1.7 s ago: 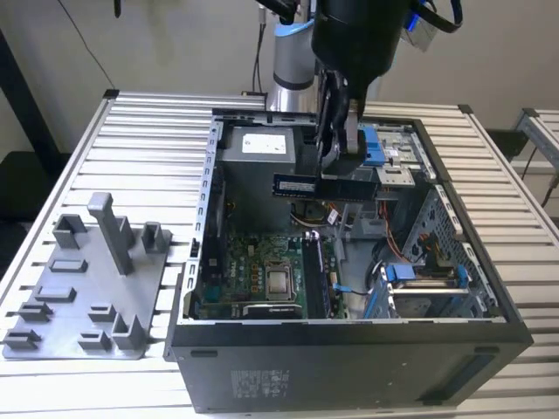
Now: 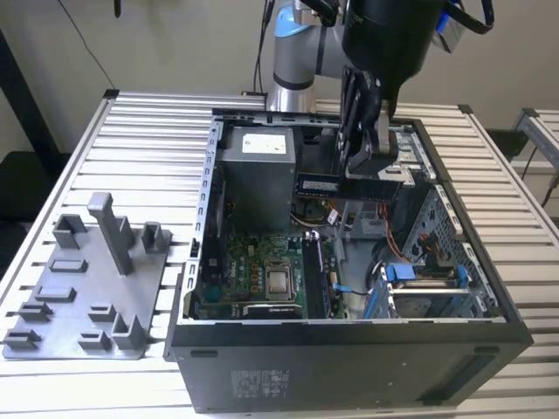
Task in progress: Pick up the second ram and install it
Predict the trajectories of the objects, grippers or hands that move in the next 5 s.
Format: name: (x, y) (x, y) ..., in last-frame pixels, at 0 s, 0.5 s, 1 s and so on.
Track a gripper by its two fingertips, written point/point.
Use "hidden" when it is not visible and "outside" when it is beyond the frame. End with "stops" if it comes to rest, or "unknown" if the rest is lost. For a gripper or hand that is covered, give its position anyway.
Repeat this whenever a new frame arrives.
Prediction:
blue RAM stick: (348, 188) (347, 181) (344, 171) (341, 161) (339, 152) (337, 145) (336, 142) (335, 138) stops
black two-finger gripper: (350, 192)/(349, 186) (349, 185)/(348, 179) (346, 175)/(345, 169) (343, 165)/(342, 159) (340, 155)/(340, 150) (338, 148)/(338, 143) (337, 145)/(337, 139) (336, 141)/(336, 136) stops

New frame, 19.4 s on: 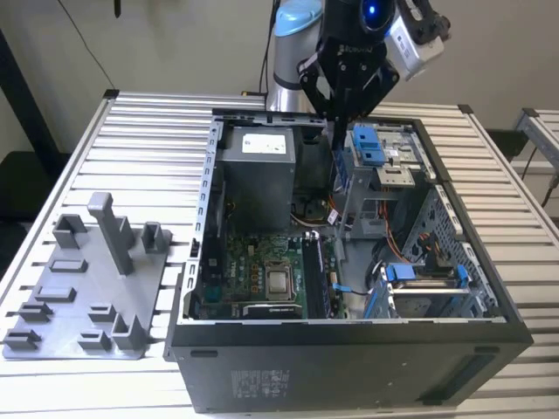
blue RAM stick: (337, 145) (336, 145) (335, 146) (335, 147) (336, 149) (336, 152) (336, 156) (337, 161) (337, 167) (337, 172) (337, 178)
black two-finger gripper: (334, 148)/(340, 146) (333, 148)/(339, 147) (332, 149)/(339, 148) (333, 149)/(339, 148) (333, 152)/(340, 151) (333, 155)/(340, 154) (333, 159)/(340, 158) (333, 164)/(340, 163) (334, 169)/(341, 168) (334, 174)/(341, 173) (334, 180)/(341, 179)

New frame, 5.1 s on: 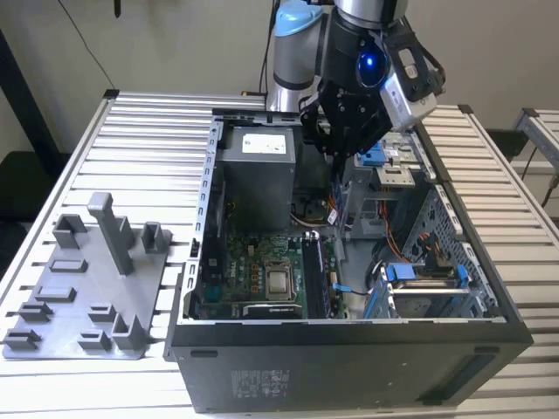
blue RAM stick: (337, 179) (337, 181) (337, 183) (336, 186) (336, 190) (335, 194) (334, 199) (334, 203) (331, 207) (328, 213) (324, 218)
black two-finger gripper: (334, 181)/(341, 180) (334, 182)/(340, 181) (333, 184)/(339, 183) (333, 187)/(339, 186) (332, 190)/(338, 190) (331, 195)/(338, 194) (331, 200)/(337, 199) (330, 203)/(336, 203) (328, 208)/(334, 207) (325, 213)/(331, 213) (321, 219)/(327, 218)

